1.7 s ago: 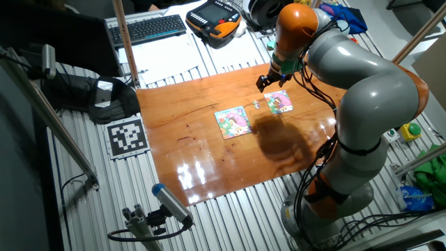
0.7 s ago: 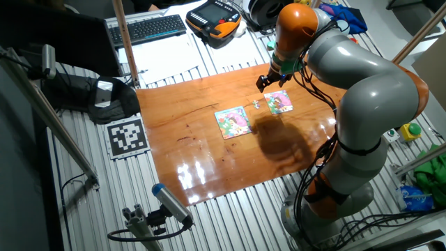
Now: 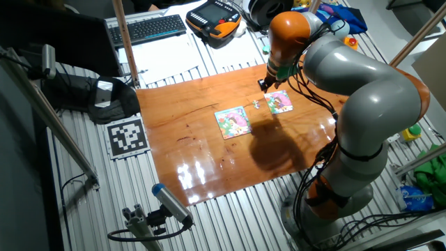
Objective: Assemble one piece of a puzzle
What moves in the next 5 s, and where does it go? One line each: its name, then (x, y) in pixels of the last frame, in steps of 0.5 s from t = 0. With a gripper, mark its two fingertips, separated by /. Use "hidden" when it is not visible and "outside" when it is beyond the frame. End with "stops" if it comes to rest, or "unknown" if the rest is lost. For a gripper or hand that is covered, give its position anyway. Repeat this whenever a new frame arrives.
gripper: (265, 91)/(275, 88) (268, 90)/(271, 89) (269, 89)/(269, 89) (269, 88)/(269, 88) (269, 88)/(269, 88) (267, 87)/(267, 87) (263, 86)/(263, 86) (261, 88)/(261, 88) (259, 90)/(259, 90) (259, 93)/(259, 93) (257, 96)/(257, 96)

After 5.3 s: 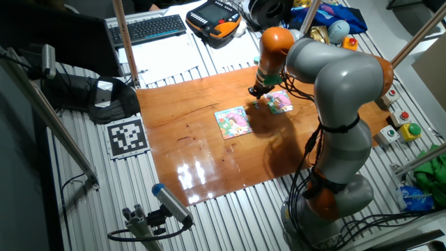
gripper: (257, 98)/(257, 98) (255, 99)/(258, 99) (254, 100)/(260, 99) (254, 102)/(259, 101) (252, 103)/(261, 101) (251, 103)/(261, 101) (251, 102)/(260, 100) (251, 104)/(260, 102) stops

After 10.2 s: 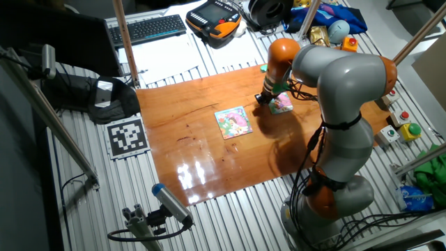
small puzzle piece: (264, 102) (269, 101) (274, 101) (276, 103) (277, 104) stops
gripper: (262, 104)/(267, 102) (266, 103)/(271, 101) (270, 103)/(276, 101) (273, 104)/(278, 102) (275, 105)/(280, 104) stops

